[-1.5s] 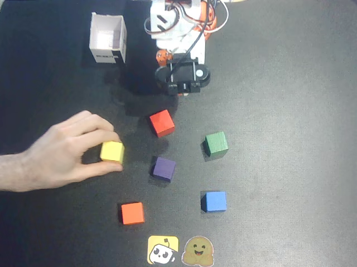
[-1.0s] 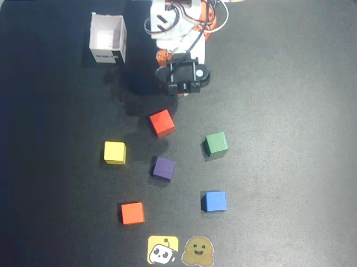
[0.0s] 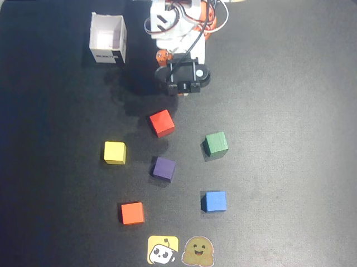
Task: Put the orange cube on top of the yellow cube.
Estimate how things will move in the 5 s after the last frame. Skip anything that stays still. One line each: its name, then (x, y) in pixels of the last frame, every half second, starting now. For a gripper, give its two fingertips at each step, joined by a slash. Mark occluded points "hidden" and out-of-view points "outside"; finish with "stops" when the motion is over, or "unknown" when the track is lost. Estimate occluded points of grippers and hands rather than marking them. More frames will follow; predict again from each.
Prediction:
gripper: (182, 93)/(182, 93) (182, 93)/(182, 93) (182, 93)/(182, 93) (182, 93)/(182, 93) (182, 93)/(182, 93) (182, 93)/(182, 93) (182, 93)/(182, 93) (182, 93)/(182, 93) (182, 93)/(182, 93) (174, 113)/(173, 113) (150, 153)/(149, 153)

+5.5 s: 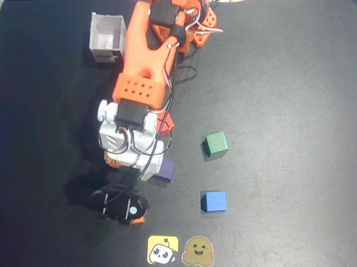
orange cube: (133, 214) (133, 214) (133, 214) (133, 214) (133, 214) (133, 214) (133, 214) (134, 214) (134, 209) (134, 202) (132, 193)
gripper: (142, 177)/(140, 176) (138, 186)/(126, 181) (148, 195)/(133, 190) (147, 213)/(133, 208) (140, 211)/(123, 206) (143, 210)/(121, 202) (147, 211)/(126, 203) (148, 211)/(129, 204) (144, 211)/(132, 207) (144, 207)/(132, 203) (146, 190)/(134, 185)

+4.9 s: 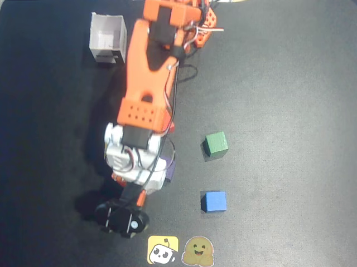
orange cube: (134, 197) (126, 176) (121, 157) (117, 148) (114, 146) (112, 145) stops
gripper: (146, 191)/(135, 187) (139, 173)/(127, 168) (134, 150)/(122, 144) (128, 144)/(116, 139) (129, 142)/(117, 136) (126, 138)/(115, 133) (126, 139)/(115, 133) (126, 139)/(114, 133) (126, 139)/(112, 133) (124, 140)/(107, 131) (123, 140)/(106, 133)

